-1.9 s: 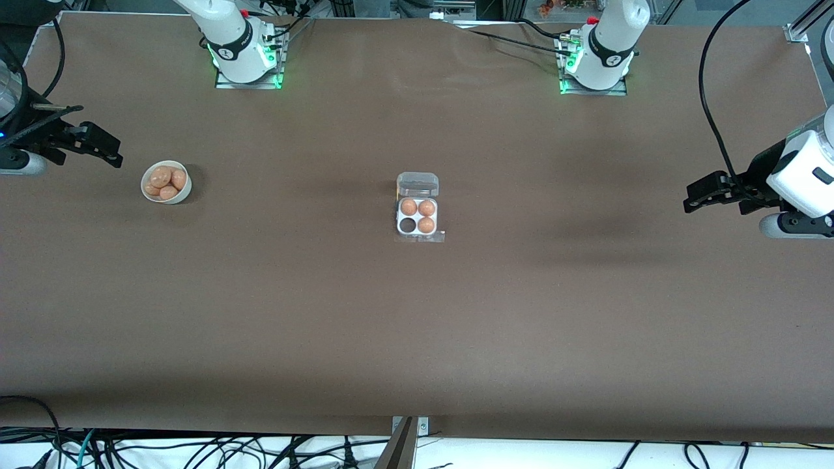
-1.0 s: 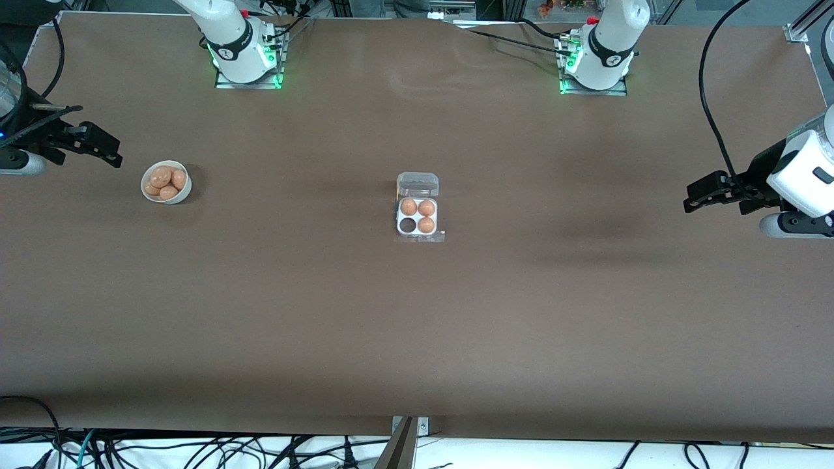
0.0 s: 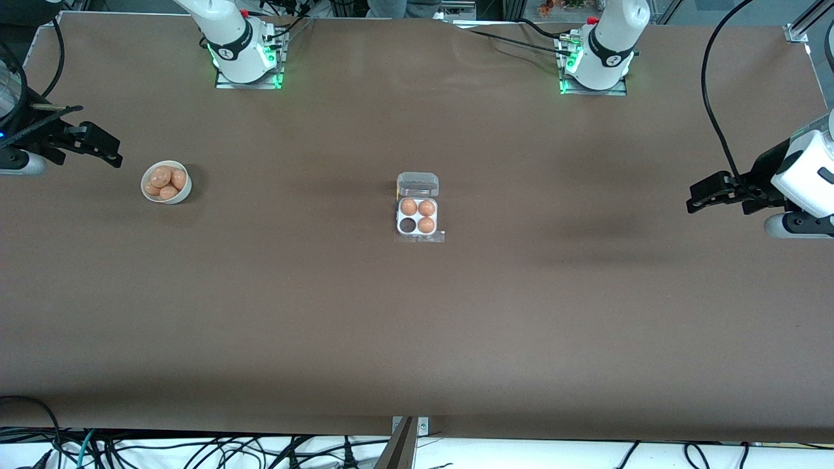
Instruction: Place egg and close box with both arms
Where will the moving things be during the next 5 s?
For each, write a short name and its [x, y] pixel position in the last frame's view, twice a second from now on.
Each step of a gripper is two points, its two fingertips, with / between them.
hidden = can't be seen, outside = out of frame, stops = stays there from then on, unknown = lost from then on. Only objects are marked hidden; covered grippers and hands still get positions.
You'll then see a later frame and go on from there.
robot's right gripper: [65, 160]/[117, 163] [65, 160]/[117, 163] [82, 171]/[131, 173] [104, 187]/[147, 191] [120, 181]/[157, 188] [134, 178]/[168, 185] [141, 178]/[173, 185] [146, 174]/[177, 182] [154, 173]/[177, 179] stops

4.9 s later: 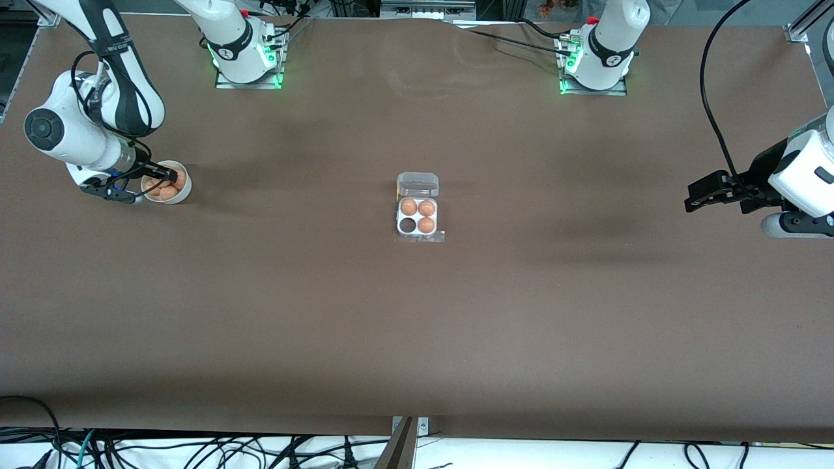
brown egg: [160, 176] [163, 174] [176, 175] [244, 194] [310, 208] [356, 228] [382, 226] [406, 222] [412, 218] [414, 215] [409, 222]
robot's right gripper: [157, 174]/[173, 178] [153, 174]/[169, 178] [163, 176]/[180, 182] [242, 191]/[257, 201] [311, 202]/[321, 216] [359, 220]/[365, 237] [397, 224]/[401, 240] [409, 214]/[414, 230] [415, 207]/[421, 223] stops

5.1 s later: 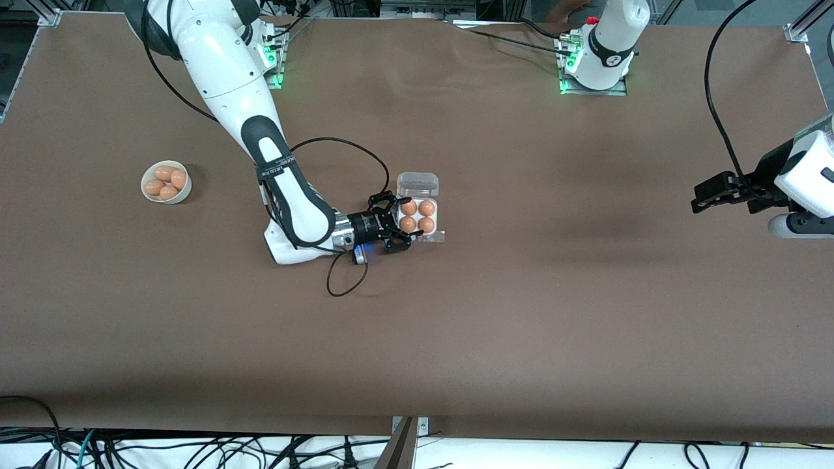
robot's left gripper: [696, 207]/[748, 207] [663, 203]/[714, 205] [557, 184]/[589, 184] [495, 168]/[501, 168] [451, 148]/[454, 148] [437, 144]/[440, 143] [425, 149]/[427, 149] [420, 155]/[421, 155] [420, 170]/[421, 170] [424, 193]/[426, 193] [457, 221]/[475, 219]
robot's right gripper: [411, 200]/[422, 229] [382, 220]/[395, 250] [310, 227]/[334, 251] [242, 234]/[277, 250] [150, 227]/[196, 235] [63, 172]/[113, 180] stops

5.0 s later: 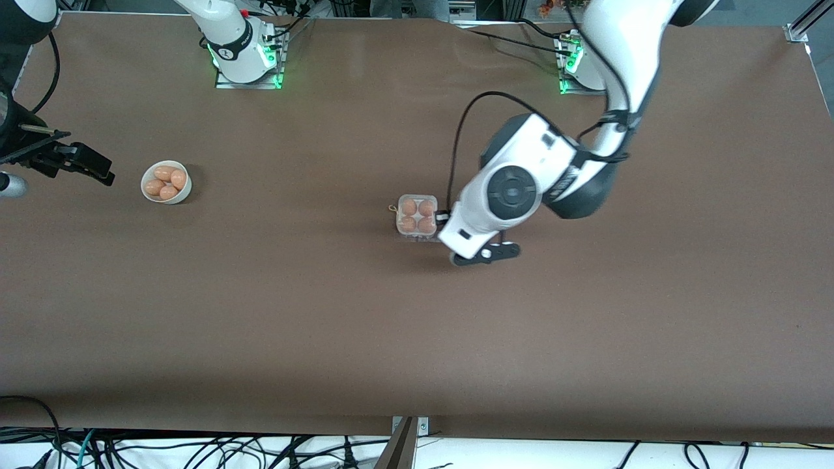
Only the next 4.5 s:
robot's left gripper: [454, 220]/[471, 217] [567, 252]/[612, 241] [649, 270]/[696, 258] [731, 240]/[789, 235] [708, 225]/[762, 224] [709, 218]/[763, 216] [693, 207]/[746, 208] [693, 199]/[746, 199] stops

